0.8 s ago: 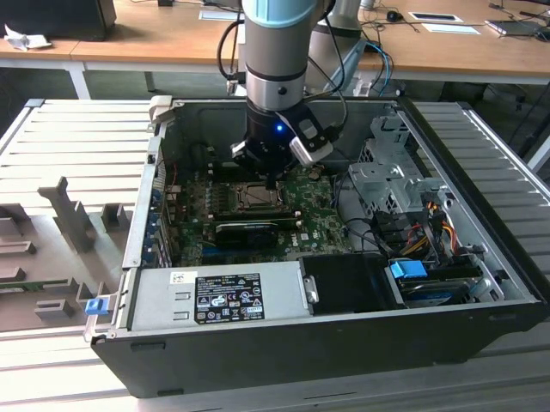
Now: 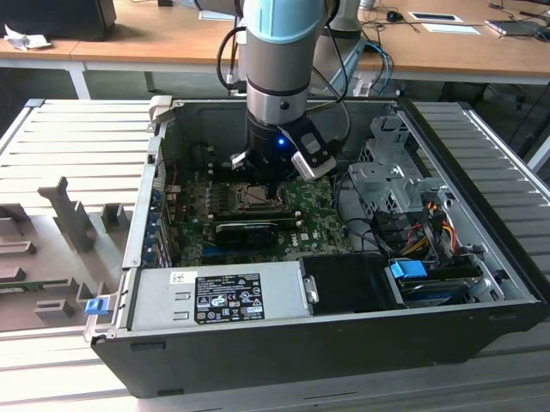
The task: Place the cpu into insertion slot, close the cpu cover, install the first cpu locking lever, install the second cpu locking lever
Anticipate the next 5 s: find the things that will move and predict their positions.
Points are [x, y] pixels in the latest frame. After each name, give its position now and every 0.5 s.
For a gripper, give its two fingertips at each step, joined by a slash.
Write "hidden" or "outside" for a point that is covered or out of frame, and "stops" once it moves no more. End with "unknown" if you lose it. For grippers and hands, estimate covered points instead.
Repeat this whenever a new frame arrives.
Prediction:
metal CPU locking lever: [260, 199] [260, 200] [260, 201] [259, 203] [258, 204] [258, 206] stops
gripper: [274, 205]/[273, 205] [265, 208]/[265, 208] [254, 211]/[253, 211] [250, 215]/[250, 215] [244, 216]/[244, 216] [240, 218]/[240, 218] stops

